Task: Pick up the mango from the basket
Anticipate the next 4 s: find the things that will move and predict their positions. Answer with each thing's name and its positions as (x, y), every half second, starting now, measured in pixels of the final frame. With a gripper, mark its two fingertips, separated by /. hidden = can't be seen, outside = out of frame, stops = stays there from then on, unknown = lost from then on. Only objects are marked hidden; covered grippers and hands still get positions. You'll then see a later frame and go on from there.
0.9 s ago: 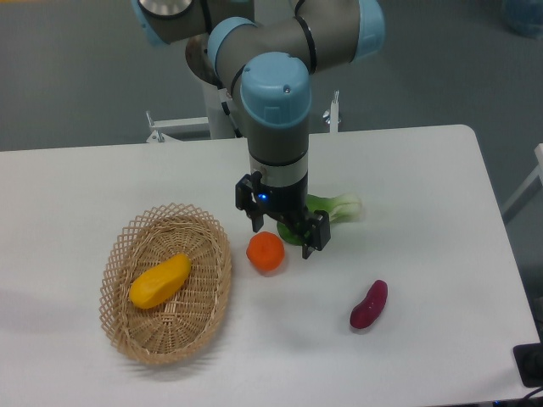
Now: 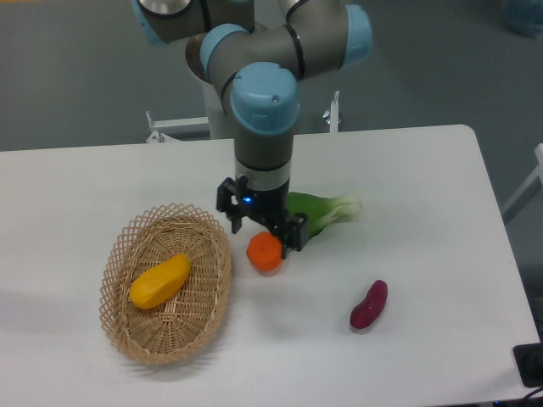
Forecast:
yellow mango: (160, 281) (160, 281) (160, 281) (159, 282) (158, 283) (157, 284) (157, 285) (184, 291) (255, 281)
gripper: (284, 252)/(240, 228) (236, 259)/(193, 237) (198, 277)/(157, 256) (187, 284)/(150, 262) (173, 287)/(138, 263) (169, 285)/(150, 274) (167, 284)/(151, 276) (194, 287)/(174, 279) (269, 277)/(249, 268)

